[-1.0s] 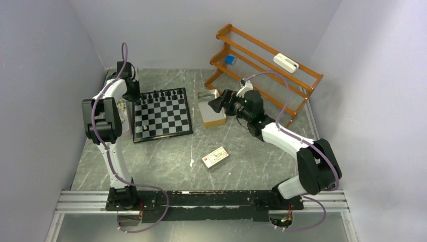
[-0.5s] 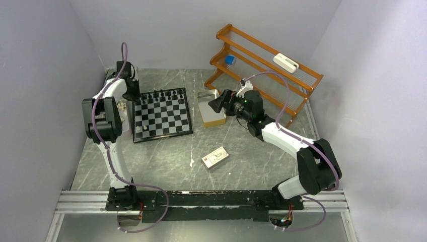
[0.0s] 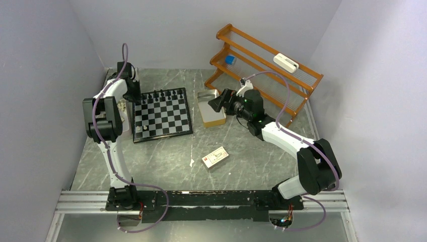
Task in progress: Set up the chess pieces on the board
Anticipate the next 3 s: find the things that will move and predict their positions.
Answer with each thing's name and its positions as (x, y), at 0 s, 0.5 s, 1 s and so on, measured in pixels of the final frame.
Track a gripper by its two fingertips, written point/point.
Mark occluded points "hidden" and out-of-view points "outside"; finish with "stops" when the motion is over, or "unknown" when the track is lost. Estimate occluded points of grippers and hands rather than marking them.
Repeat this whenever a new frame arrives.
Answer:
robot's left gripper: (137, 102)/(141, 101) (131, 88)/(142, 86) (140, 85)/(156, 83) (154, 100)/(169, 103) (155, 109)/(170, 113) (155, 108)/(169, 113) (152, 104)/(167, 109)
robot's right gripper: (209, 102)/(223, 104) (208, 96)/(222, 98) (207, 82)/(223, 83) (214, 95)/(230, 94) (214, 101)/(229, 99) stops

